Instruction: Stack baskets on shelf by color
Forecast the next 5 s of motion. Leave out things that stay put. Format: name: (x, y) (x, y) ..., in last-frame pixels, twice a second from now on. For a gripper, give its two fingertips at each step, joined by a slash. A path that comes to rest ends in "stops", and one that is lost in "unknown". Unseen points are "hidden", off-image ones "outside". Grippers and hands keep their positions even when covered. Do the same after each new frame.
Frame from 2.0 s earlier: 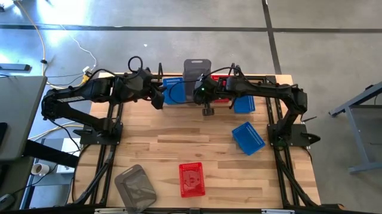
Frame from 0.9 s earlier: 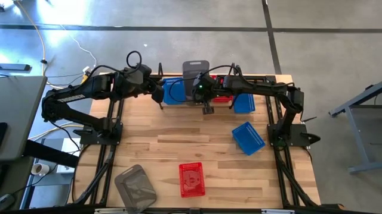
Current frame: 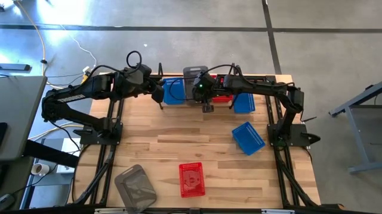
blue plastic basket: (248, 139) (248, 139) (248, 139) (248, 139) (248, 139) (248, 139) (248, 139) (248, 139) (248, 139) (248, 140) (233, 135)
robot's left gripper: (161, 78)/(165, 81) (161, 78)/(165, 81) (157, 85)/(161, 89) (157, 105)/(160, 108) (156, 120)/(159, 124) (155, 128)/(158, 131) (157, 132)/(160, 135) (162, 133)/(165, 136) (165, 134)/(167, 138) stops
robot's right gripper: (197, 97)/(197, 93) (197, 97)/(198, 93) (205, 106)/(205, 102) (217, 119)/(217, 115) (232, 132)/(233, 128) (251, 143)/(251, 139) (256, 136)/(258, 134) (256, 135)/(259, 133) (254, 135)/(256, 132) (254, 135)/(254, 135) (240, 131)/(240, 131)

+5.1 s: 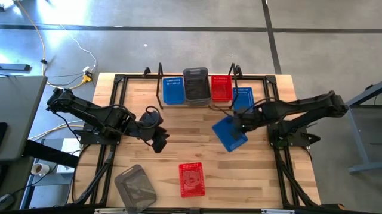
blue plastic basket: (230, 133) (213, 118) (198, 114) (189, 118) (186, 119) (186, 119) (184, 119) (183, 119) (178, 107) (173, 95) (171, 89)
robot's left gripper: (167, 132)/(169, 136) (174, 129)/(175, 134) (177, 128)/(177, 134) (175, 129)/(175, 135) (179, 135)/(178, 141) (180, 133)/(180, 139) (180, 132)/(180, 132) (179, 134)/(179, 134) (173, 128)/(173, 128) (169, 110)/(169, 110) (170, 98)/(170, 98)
robot's right gripper: (237, 128)/(237, 128) (222, 114)/(222, 114) (206, 110)/(206, 110) (196, 118)/(196, 118) (195, 119)/(195, 119) (194, 119)/(194, 119) (193, 120)/(193, 120) (192, 121)/(193, 121) (191, 118)/(195, 117) (200, 103)/(204, 101) (219, 82)/(222, 79)

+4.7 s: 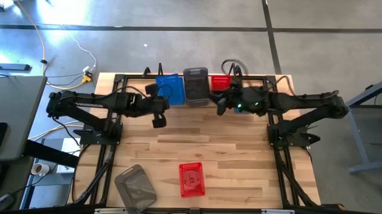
robot's left gripper: (168, 104)/(168, 104) (170, 98)/(170, 98) (172, 98)/(172, 98) (172, 97)/(172, 97) (171, 99)/(171, 100) (170, 97)/(170, 97) (169, 96)/(169, 98) (168, 93)/(168, 96) (166, 96)/(166, 99) (162, 105)/(163, 108) (158, 107)/(159, 111)
robot's right gripper: (208, 94)/(211, 91) (224, 77)/(227, 74) (229, 74)/(233, 71) (229, 75)/(232, 72) (231, 74)/(234, 71) (231, 73)/(234, 70) (231, 73)/(234, 70) (231, 72)/(235, 69) (229, 80)/(232, 78) (214, 106)/(217, 104) (201, 141)/(203, 138)

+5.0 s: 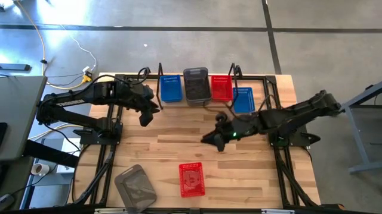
red plastic basket: (192, 180) (192, 180) (192, 180) (192, 180) (192, 180) (191, 176) (190, 173) (191, 162) (194, 141) (207, 116) (220, 93)
robot's left gripper: (158, 107)/(159, 111) (154, 114)/(155, 117) (153, 120)/(155, 123) stops
robot's right gripper: (201, 141)/(203, 138) (196, 168)/(196, 162) (194, 198)/(192, 191) (196, 202)/(195, 195) (195, 199)/(194, 193) (197, 194)/(196, 188) (196, 190)/(196, 190) (194, 182)/(194, 182) (197, 159)/(197, 159) (204, 130)/(204, 130) (219, 109)/(219, 109)

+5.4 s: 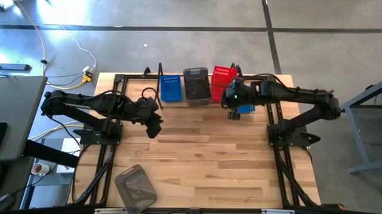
robot's left gripper: (161, 118)/(163, 121) (165, 108)/(167, 111) (164, 102)/(166, 104) (164, 102)/(166, 105) (164, 102)/(166, 105) (164, 102)/(166, 105) (164, 102)/(166, 105) (164, 102)/(166, 105) (165, 110)/(167, 113) (161, 137)/(162, 140) (148, 168)/(149, 171)
robot's right gripper: (224, 99)/(224, 99) (225, 96)/(225, 96) (223, 97)/(223, 97) (225, 96)/(225, 96) (224, 97)/(224, 97) (224, 97)/(224, 97) (224, 97)/(224, 96) (224, 98)/(224, 94) (225, 97)/(226, 93) (223, 100)/(225, 96) (220, 109)/(222, 105)

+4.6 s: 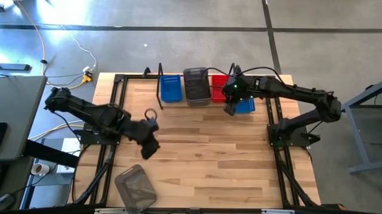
gray translucent container: (135, 188) (135, 188) (135, 188) (135, 188) (135, 188) (135, 188) (135, 188) (135, 187) (141, 181) (156, 168) (176, 146)
robot's left gripper: (159, 144)/(160, 147) (146, 173)/(147, 177) (144, 196)/(145, 200) (147, 204)/(148, 208) (149, 205)/(150, 209) (150, 205)/(151, 209) (150, 205)/(152, 209) (150, 204)/(151, 207) (150, 202)/(150, 202) (163, 190)/(163, 190) (181, 167)/(181, 167)
robot's right gripper: (223, 101)/(224, 97) (220, 111)/(222, 108) (219, 122)/(221, 118) (219, 125)/(221, 121) (219, 125)/(221, 121) (219, 124)/(221, 121) (219, 124)/(221, 121) (219, 124)/(221, 121) (219, 124)/(221, 121) (219, 124)/(221, 121) (220, 115)/(223, 111)

